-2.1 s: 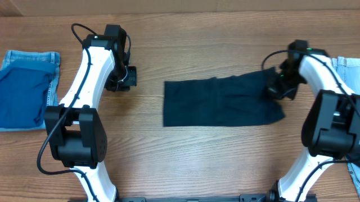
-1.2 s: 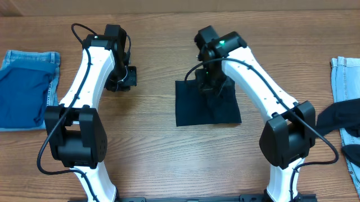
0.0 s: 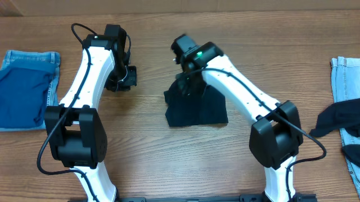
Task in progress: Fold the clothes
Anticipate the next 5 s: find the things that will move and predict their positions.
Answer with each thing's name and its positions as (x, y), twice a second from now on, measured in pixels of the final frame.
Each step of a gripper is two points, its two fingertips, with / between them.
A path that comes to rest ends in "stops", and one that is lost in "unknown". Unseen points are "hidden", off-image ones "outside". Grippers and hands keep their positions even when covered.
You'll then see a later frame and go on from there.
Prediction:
dark navy garment: (196, 102) (197, 102) (197, 101) (196, 99) (196, 99) (207, 94) (172, 88) (169, 96) (169, 100) stops
robot's left gripper: (126, 89)/(128, 89) (126, 89)/(128, 89) (126, 89)/(128, 89) (126, 90)/(128, 90) (126, 90)/(128, 89) (126, 90)/(128, 90) (126, 90)/(128, 90) (124, 90)/(130, 90) (122, 90)/(133, 89) (128, 90)/(141, 89) (128, 89)/(141, 87)
robot's right gripper: (186, 90)/(197, 87) (208, 83)/(212, 82) (191, 89)/(196, 88) (194, 80)/(209, 80) (210, 91)/(229, 91) (226, 97)/(234, 99) (185, 96)/(191, 100) (185, 116)/(196, 121) (189, 110)/(203, 113) (193, 99)/(200, 95) (168, 98)/(176, 93)

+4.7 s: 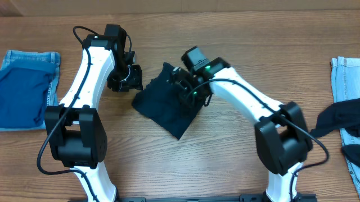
dark navy garment: (169, 100) (169, 99) (169, 99) (165, 92) (161, 84) (163, 88) (164, 93) stops
robot's left gripper: (129, 90)/(142, 88) (128, 90)/(141, 88) (127, 89)/(142, 87) (127, 89)/(142, 87) (127, 90)/(142, 88) (131, 89)/(146, 86) (131, 90)/(146, 87) (131, 92)/(146, 88) (131, 103)/(147, 96) (135, 103)/(151, 97) (145, 104)/(158, 98)
robot's right gripper: (182, 104)/(187, 99) (172, 82)/(180, 81) (181, 103)/(189, 97) (170, 94)/(180, 92) (162, 77)/(173, 79) (190, 68)/(204, 65) (189, 105)/(199, 105) (209, 78)/(218, 79) (185, 89)/(189, 88) (182, 97)/(187, 96) (184, 98)/(188, 97)

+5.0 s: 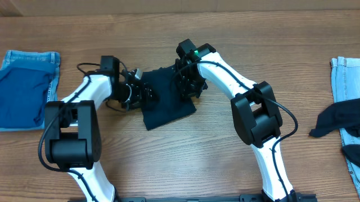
dark navy garment: (165, 95) (159, 95) (94, 74) (47, 62) (33, 66) (26, 75) (22, 83) (21, 85) stops
robot's left gripper: (145, 104)/(158, 98) (146, 102)/(147, 102) (84, 78)/(85, 78) (15, 66)/(16, 66) (30, 75)/(31, 75) (5, 85)/(6, 85) (4, 93)/(8, 93) outside outside (20, 105)/(26, 98) (1, 113)/(26, 86)
robot's right gripper: (184, 98)/(188, 97) (192, 89)/(193, 89) (231, 59)/(234, 59) (240, 60)/(242, 60) (240, 60)/(243, 60) (240, 60)/(244, 60) (240, 60)/(244, 60) (239, 60)/(244, 60) (238, 60)/(243, 60) (237, 60)/(245, 61) (232, 59)/(249, 60)

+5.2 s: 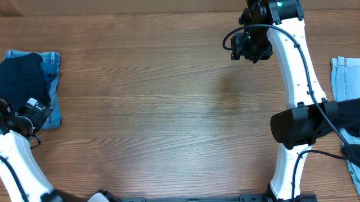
robot's left gripper: (23, 138)/(42, 111) (7, 127)/(15, 111) (9, 129)/(16, 113) outside/(7, 111) outside/(6, 107) (6, 115)/(6, 115) outside (31, 44)/(37, 43) outside (7, 112)/(5, 101) outside

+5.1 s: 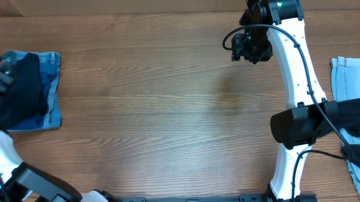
robot's left gripper: (3, 64)/(8, 53) (40, 105)/(52, 83) (54, 107)/(70, 88) (108, 67)/(137, 68) (88, 67)/(123, 68) (88, 90)/(123, 91) (91, 93)/(125, 94) (100, 95)/(130, 96) stops
robot's right gripper: (232, 60)/(249, 61) (233, 60)/(249, 61) (232, 59)/(250, 60) (222, 39)/(249, 41) (255, 28)/(286, 37) (263, 60)/(297, 66) (271, 119)/(307, 124) (274, 121)/(311, 124) (263, 111)/(297, 110) (257, 115)/(288, 114) (257, 115)/(288, 114)

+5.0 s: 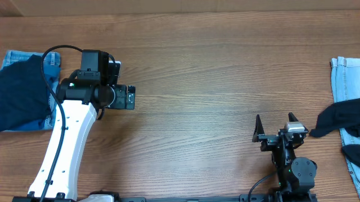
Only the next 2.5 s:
robot's left gripper: (101, 97)/(131, 98) (89, 105)/(122, 105) (84, 118)/(115, 114) (84, 121)/(115, 116) stops

